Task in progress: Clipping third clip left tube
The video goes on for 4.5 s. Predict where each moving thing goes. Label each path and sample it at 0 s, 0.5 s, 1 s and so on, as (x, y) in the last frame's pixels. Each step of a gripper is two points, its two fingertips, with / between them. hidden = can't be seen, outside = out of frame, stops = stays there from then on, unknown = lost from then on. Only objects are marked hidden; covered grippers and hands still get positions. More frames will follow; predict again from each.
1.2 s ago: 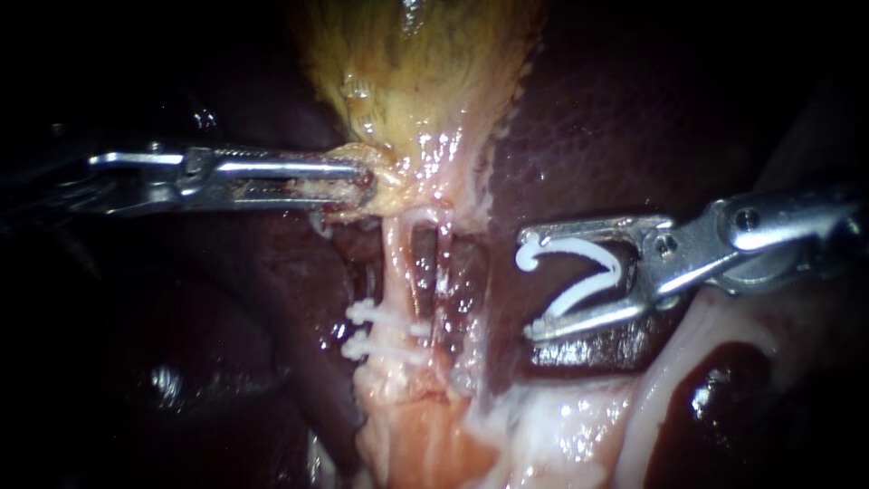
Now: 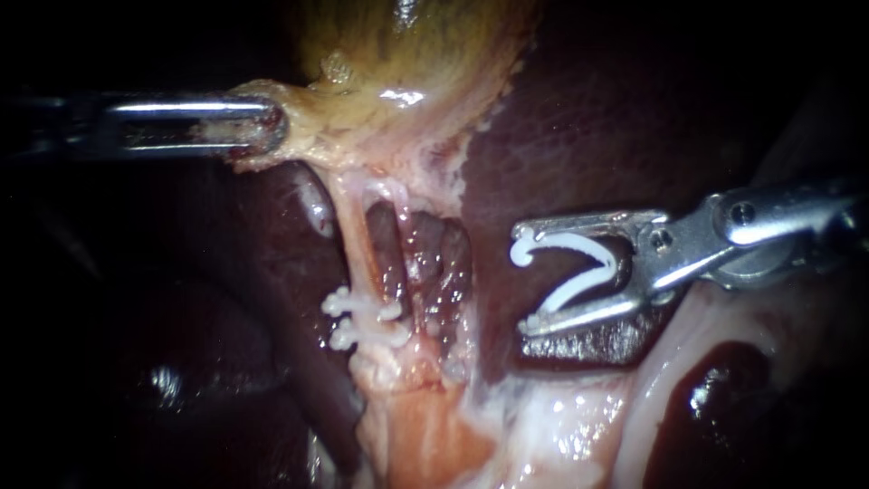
white surgical clip: (565, 270) (504, 281) (430, 268) (404, 255) (354, 243) (330, 227) (331, 216) (330, 209) (324, 211) (323, 212)
right gripper: (513, 230)/(519, 329) (455, 242)/(448, 336) (387, 231)/(375, 316) (371, 220)/(347, 300) (320, 213)/(300, 288) (289, 199)/(277, 271) (286, 189)/(273, 259) (282, 185)/(269, 251) (275, 195)/(265, 243) (272, 202)/(266, 236)

